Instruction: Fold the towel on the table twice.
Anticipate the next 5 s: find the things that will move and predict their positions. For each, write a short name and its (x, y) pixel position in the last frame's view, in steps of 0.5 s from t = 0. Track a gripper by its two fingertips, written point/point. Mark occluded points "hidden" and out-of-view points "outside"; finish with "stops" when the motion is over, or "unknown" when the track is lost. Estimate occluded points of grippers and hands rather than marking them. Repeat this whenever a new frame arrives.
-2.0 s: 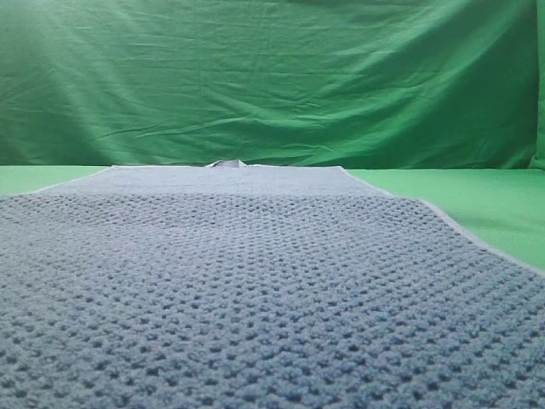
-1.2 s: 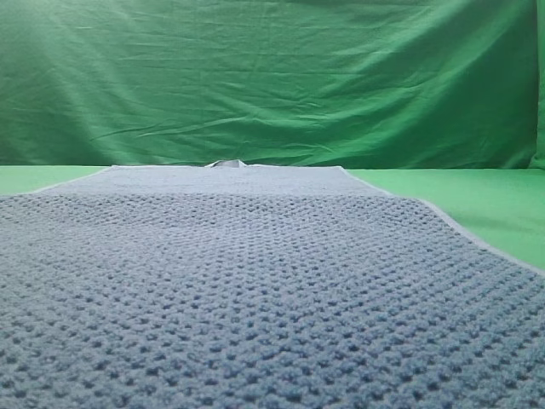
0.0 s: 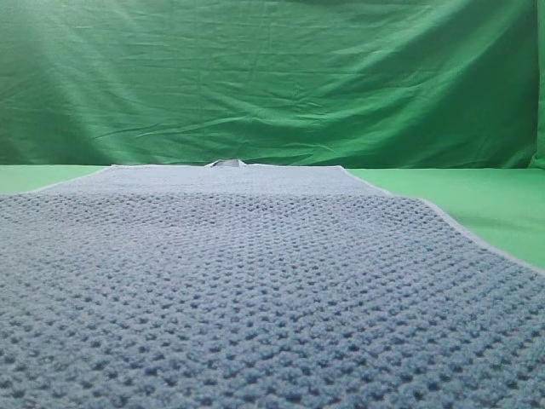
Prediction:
left gripper: outside outside outside outside outside (0, 135)/(5, 133) (0, 151)/(22, 147) (0, 179)/(52, 173) (0, 193)/(60, 188) (2, 199)/(50, 196) (9, 193)/(31, 192)
right gripper: outside outside outside outside outside (396, 147)/(408, 152) (382, 154)/(415, 160) (356, 166)/(429, 176) (354, 182)/(426, 191) (357, 194)/(417, 201) (367, 192)/(396, 194)

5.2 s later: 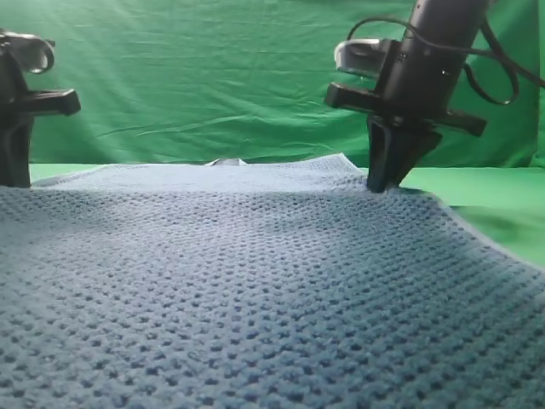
blue knitted towel: (259, 284) (240, 176) (241, 91) (252, 62) (254, 56) (249, 59) (260, 67) (267, 71) (271, 82) (276, 111) (277, 140)
left gripper: (13, 189)/(24, 188) (39, 36)/(51, 35) outside outside outside outside outside outside outside outside outside
right gripper: (374, 190)/(385, 191) (362, 39)/(372, 41) outside outside outside outside outside outside outside outside outside

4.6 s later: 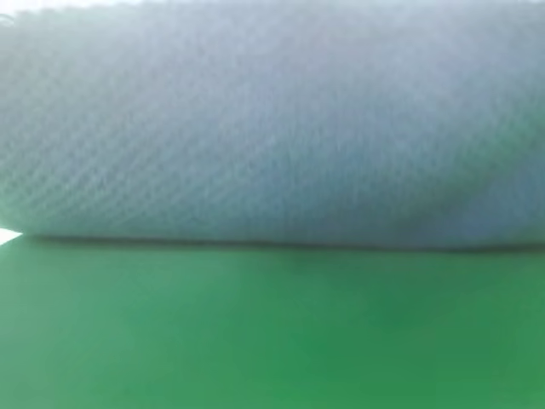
blue knitted towel: (277, 121) (277, 148) (279, 172) (283, 190) (283, 196) stops
left gripper: outside outside (90, 108)/(98, 103) (103, 151)/(119, 145) (78, 144)/(126, 132) (93, 77)/(134, 63) outside outside outside outside outside
right gripper: outside outside (439, 99)/(447, 103) (419, 135)/(431, 139) (421, 129)/(452, 130) (407, 41)/(473, 47) outside outside outside outside outside

